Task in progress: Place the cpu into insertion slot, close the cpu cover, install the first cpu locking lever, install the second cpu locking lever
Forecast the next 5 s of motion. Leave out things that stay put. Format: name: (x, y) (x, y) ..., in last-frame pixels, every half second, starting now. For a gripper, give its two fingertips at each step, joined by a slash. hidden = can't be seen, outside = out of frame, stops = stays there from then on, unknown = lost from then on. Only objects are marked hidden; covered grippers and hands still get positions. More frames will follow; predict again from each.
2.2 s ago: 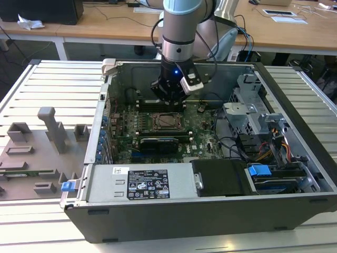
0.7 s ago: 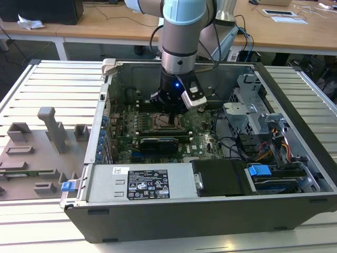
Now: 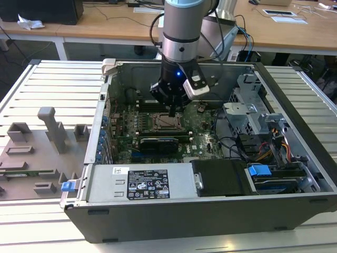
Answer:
gripper: (172, 116)/(172, 116) (173, 110)/(173, 110) (173, 107)/(173, 107) stops

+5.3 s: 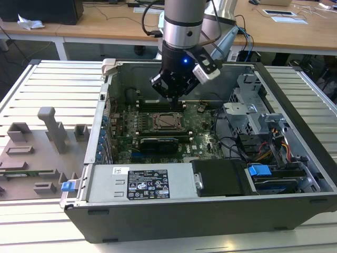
metal cpu locking lever: (166, 123) (166, 123) (166, 123) (166, 123) (166, 123) (166, 124) (165, 126) (165, 128) stops
gripper: (173, 108)/(173, 108) (174, 113)/(174, 113) (173, 118)/(173, 118) (171, 118)/(171, 118) (169, 122)/(169, 122) (165, 125)/(165, 125) (162, 128)/(162, 128) (160, 130)/(159, 130) (156, 131)/(156, 131) (152, 129)/(152, 129) (152, 130)/(152, 130)

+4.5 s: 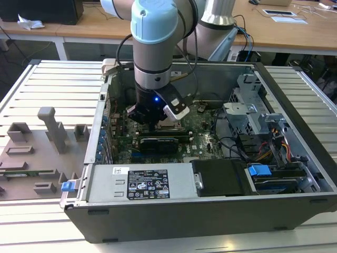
gripper: (152, 129)/(152, 129) (152, 130)/(152, 130) (152, 130)/(152, 130) (151, 129)/(151, 129) (153, 127)/(152, 127) (160, 124)/(160, 124) (166, 122)/(166, 122) (168, 120)/(167, 120) (168, 119)/(168, 119) (168, 117)/(168, 117) (168, 114)/(168, 114)

